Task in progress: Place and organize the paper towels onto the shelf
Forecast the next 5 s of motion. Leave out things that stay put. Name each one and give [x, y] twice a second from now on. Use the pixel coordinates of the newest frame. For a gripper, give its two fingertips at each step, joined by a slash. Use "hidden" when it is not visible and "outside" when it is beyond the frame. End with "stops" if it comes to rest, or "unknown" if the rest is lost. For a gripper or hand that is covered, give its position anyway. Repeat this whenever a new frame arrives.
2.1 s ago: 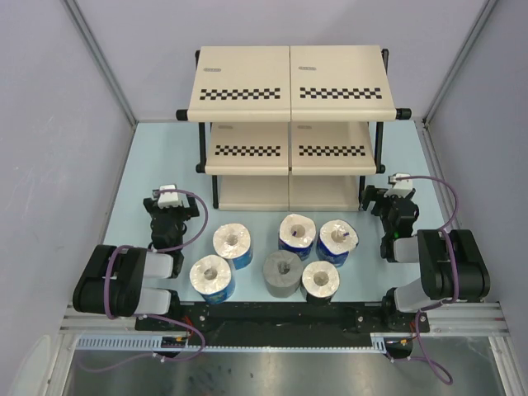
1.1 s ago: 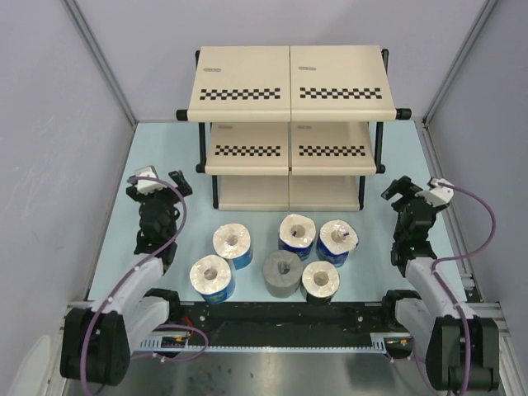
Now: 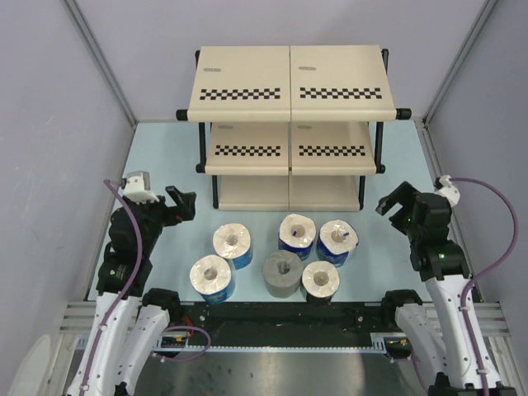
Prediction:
light blue wrapped paper roll: [233, 245] [233, 245] [233, 245] [233, 245] [233, 245] [233, 245] [233, 245] [236, 242] [246, 218] [249, 136] [254, 81]
robot's left gripper: [166, 197]/[194, 193] [173, 203]/[201, 201] [175, 204]/[202, 202] [176, 204]/[203, 203] [177, 205]/[204, 204] stops
robot's right gripper: [382, 200]/[406, 218] [347, 231]/[373, 242] [341, 235]/[367, 244] [338, 231]/[362, 240] [293, 240]/[317, 234] [242, 231]/[267, 220] [234, 238]/[258, 227] [234, 237]/[248, 231] [247, 215]/[261, 208] [263, 131]/[281, 123] [277, 65]/[296, 62]

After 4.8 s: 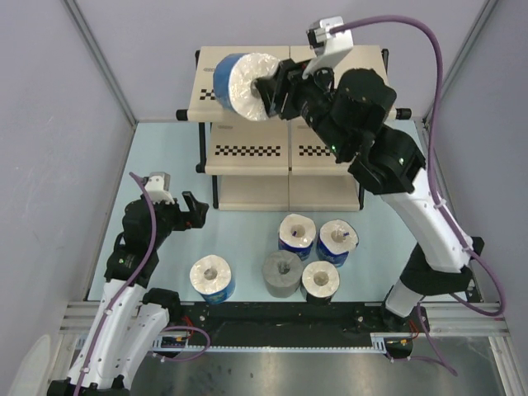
light blue wrapped paper roll: [247, 86] [262, 76] [272, 73] [306, 64] [317, 62] [312, 63] [311, 59] stops
robot's left gripper: [180, 205]/[207, 205] [180, 206]/[207, 205] [181, 206]/[207, 205] [181, 206]/[207, 205] [181, 206]/[208, 205] [181, 206]/[208, 205] [181, 206]/[208, 205] [181, 206]/[208, 205] [168, 221]/[193, 210] [166, 258]/[190, 244] [166, 250]/[190, 237]
robot's right gripper: [261, 78]/[281, 72] [284, 65]/[302, 63] [280, 67]/[299, 65] [331, 53]/[351, 53] [328, 62]/[346, 62] [322, 54]/[352, 54] [317, 47]/[348, 48] [319, 53]/[351, 50] [378, 104]/[405, 102] [307, 181]/[331, 175] [232, 265]/[251, 247]

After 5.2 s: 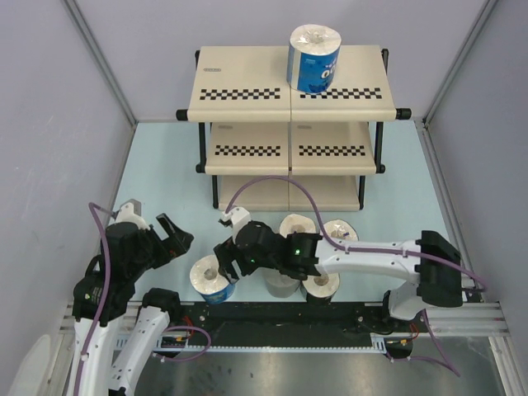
light blue wrapped paper roll: [212, 279] [212, 279] [213, 279] [227, 259] [231, 254] stops
robot's left gripper: [166, 248]/[191, 236] [167, 247]/[192, 235] [169, 246]/[194, 235] [170, 246]/[195, 236] [178, 246]/[203, 237] [185, 252]/[209, 242] [182, 250]/[207, 239] [193, 246]/[221, 239] [200, 251]/[227, 246] [204, 250]/[228, 246] [214, 250]/[228, 249]
robot's right gripper: [220, 270]/[240, 254] [213, 269]/[233, 256] [214, 269]/[225, 261] [230, 248]/[244, 241] [233, 232]/[258, 222] [266, 213]/[294, 207] [278, 219]/[306, 213] [285, 219]/[313, 214] [289, 218]/[318, 214] [292, 218]/[320, 214] [296, 218]/[324, 214]

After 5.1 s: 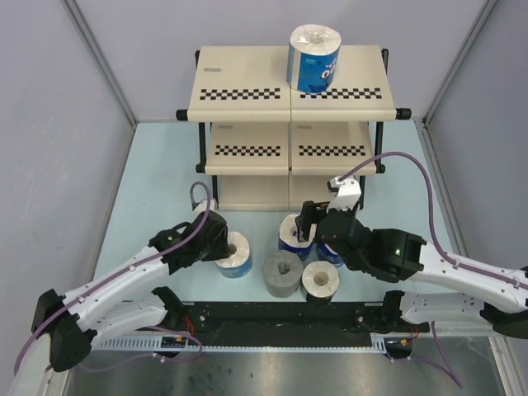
light blue wrapped paper roll: [233, 254] [229, 214] [231, 153] [239, 104] [238, 72] [249, 70] [257, 69] [260, 66] [259, 63] stops
robot's left gripper: [214, 251]/[228, 249] [209, 210]/[223, 208] [203, 153]/[218, 151] [209, 97]/[226, 95] [211, 72]/[228, 68] [225, 70]/[241, 67] [228, 67]/[251, 63] [229, 62]/[258, 57] [232, 48]/[263, 43] [220, 58]/[253, 55] [223, 177]/[250, 178]
robot's right gripper: [298, 218]/[326, 214] [307, 216]/[335, 214] [323, 217]/[351, 217] [332, 220]/[360, 221] [342, 221]/[370, 223] [347, 222]/[375, 225] [350, 223]/[377, 226] [352, 223]/[379, 226] [357, 223]/[382, 227] [355, 223]/[382, 226] [323, 231]/[352, 231]

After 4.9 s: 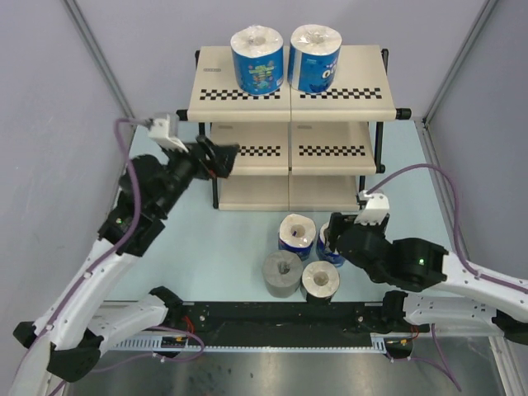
dark blue Tempo paper roll: [297, 237] [297, 237] [297, 237] [297, 237] [297, 237] [296, 228] [297, 198] [296, 167] [299, 158] [303, 149] [306, 142]
robot's left gripper: [211, 143]/[239, 144] [243, 214]/[268, 217] [270, 226]/[296, 233] [275, 219]/[302, 225] [276, 223]/[298, 228] [283, 225]/[292, 228] [281, 183]/[291, 185] [277, 153]/[287, 154] [278, 140]/[288, 139] [277, 138]/[298, 134] [274, 137]/[296, 133]
robot's right gripper: [327, 230]/[357, 229] [322, 230]/[350, 232] [345, 226]/[371, 231] [348, 228]/[374, 234] [350, 228]/[376, 234] [350, 228]/[376, 234] [350, 229]/[376, 234] [355, 230]/[380, 236] [361, 232]/[385, 239] stops

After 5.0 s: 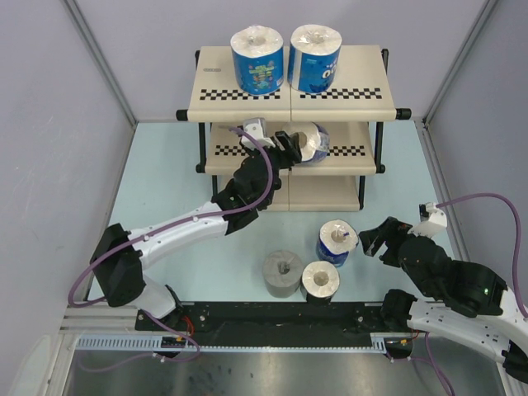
dark blue Tempo paper roll: [305, 143] [315, 135] [323, 128] stops
dark blue Tempo paper roll: [337, 243] [337, 243] [337, 243] [337, 243] [337, 243] [337, 243] [335, 245] [318, 192] [276, 157] [260, 141] [261, 135]
robot's left gripper: [275, 137]/[297, 134] [270, 135]/[293, 131] [275, 167]/[304, 171] [306, 222]/[330, 235] [315, 225]/[338, 238] [319, 225]/[340, 237] [327, 232]/[333, 235] [305, 186]/[312, 189] [233, 137]/[241, 136] [240, 137]/[248, 135] [238, 136]/[261, 133]

